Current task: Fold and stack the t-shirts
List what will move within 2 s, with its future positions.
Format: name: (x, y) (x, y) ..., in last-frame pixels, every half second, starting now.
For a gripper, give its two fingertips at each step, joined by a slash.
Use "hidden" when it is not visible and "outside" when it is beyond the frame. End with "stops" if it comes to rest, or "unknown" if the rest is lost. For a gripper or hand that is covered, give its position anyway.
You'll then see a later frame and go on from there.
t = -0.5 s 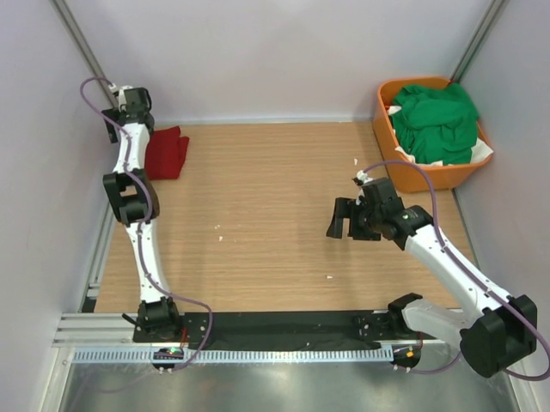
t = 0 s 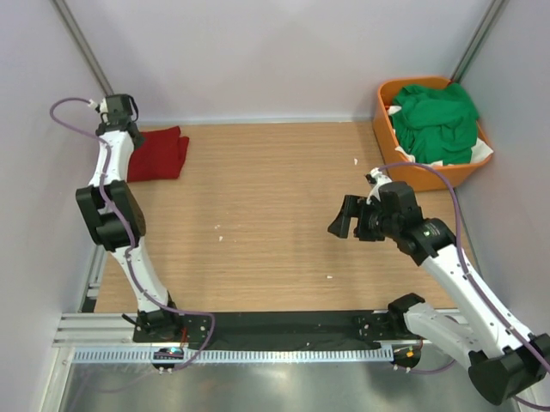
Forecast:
robot's left gripper: (132, 148)/(132, 148) (149, 165)/(149, 165) (161, 171)/(161, 171) (144, 141)/(164, 129) (205, 186)/(236, 193)
robot's right gripper: (329, 229)/(353, 230) (331, 235)/(355, 236) (331, 236)/(354, 237) (331, 223)/(355, 224) (347, 209)/(372, 213)

